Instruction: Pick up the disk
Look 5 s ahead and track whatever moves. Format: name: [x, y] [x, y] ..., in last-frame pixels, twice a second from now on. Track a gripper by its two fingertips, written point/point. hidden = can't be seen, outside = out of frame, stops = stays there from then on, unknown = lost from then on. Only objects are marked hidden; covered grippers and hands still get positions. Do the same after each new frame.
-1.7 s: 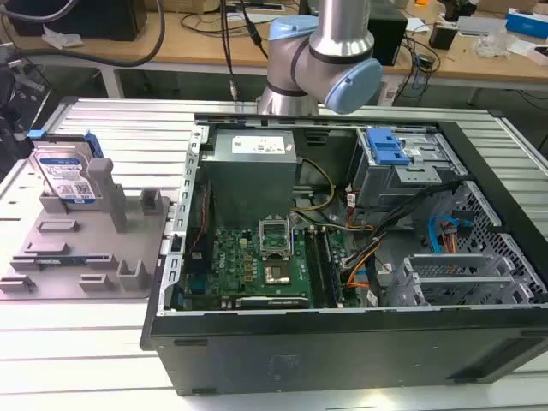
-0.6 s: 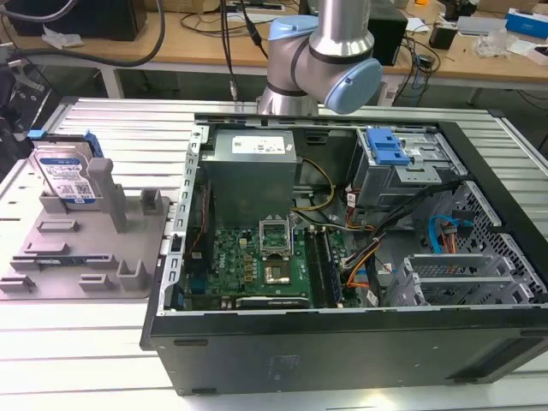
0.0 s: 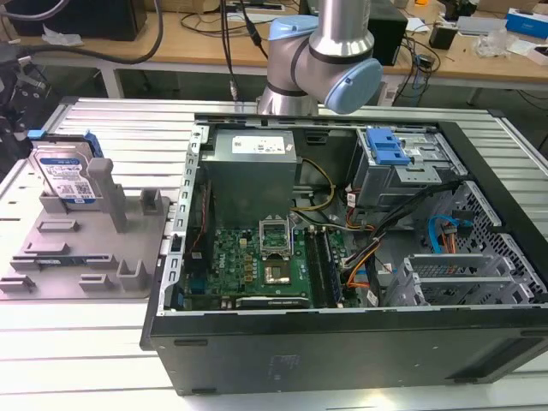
black two-finger gripper: [26, 157]/[0, 159] [24, 157]/[0, 159] [24, 158]/[0, 160] [23, 158]/[0, 160] [22, 159]/[0, 161] [22, 160]/[0, 162] [23, 160]/[0, 165] [25, 159]/[0, 168] [31, 156]/[1, 169] [37, 151]/[3, 170] [43, 146]/[4, 170]

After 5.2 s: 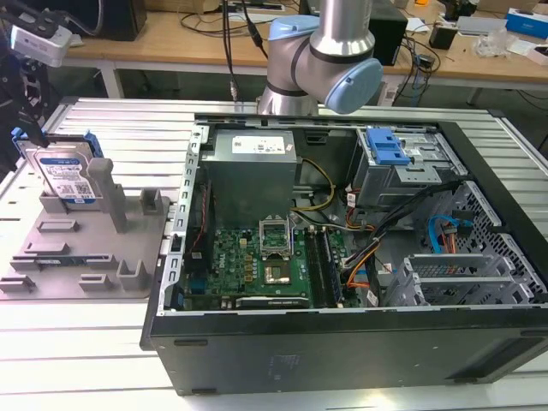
black two-finger gripper: [44, 146]/[6, 170] [44, 146]/[11, 171] [41, 147]/[14, 172] [40, 146]/[18, 170] [43, 141]/[22, 165] [45, 137]/[27, 161] [48, 133]/[31, 156] [53, 123]/[36, 145] [51, 117]/[35, 138] [39, 117]/[23, 137] [36, 117]/[20, 137]

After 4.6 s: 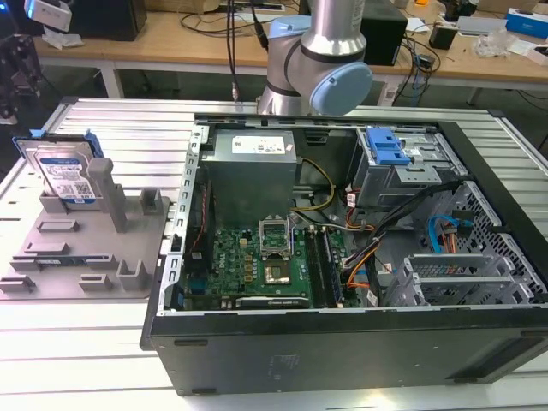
black two-finger gripper: [37, 117]/[21, 137] [36, 117]/[20, 137] [35, 117]/[19, 137] [37, 120]/[21, 139] [39, 123]/[24, 143] [42, 128]/[27, 147] [43, 133]/[30, 152] [45, 137]/[31, 156] [45, 139]/[32, 158] stops

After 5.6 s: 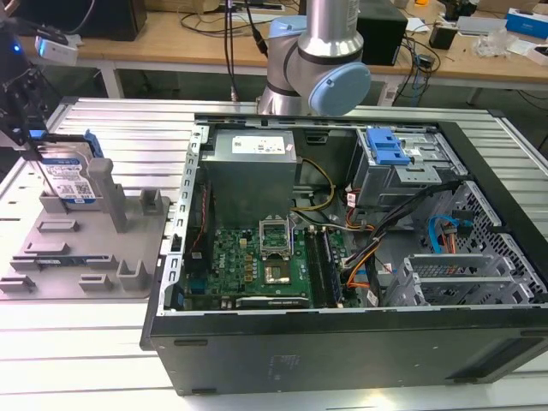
hard disk in blue caddy: [67, 171] [67, 171] [67, 171] [67, 171] [67, 171] [67, 171] [64, 163] [59, 153] [53, 139] [47, 125] [41, 111]
black two-finger gripper: [46, 143]/[34, 161] [43, 149]/[36, 160] [43, 152]/[37, 161] [43, 153]/[39, 162] [43, 153]/[39, 162] [43, 153]/[39, 162] [39, 145]/[34, 154] [32, 133]/[28, 142] [22, 116]/[19, 125] [12, 98]/[9, 107] [3, 81]/[0, 90]

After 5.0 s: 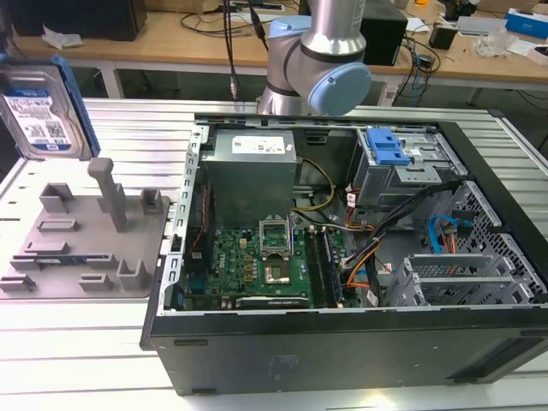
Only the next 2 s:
hard disk in blue caddy: [41, 111] [38, 102] [35, 93] [32, 83] [29, 74]

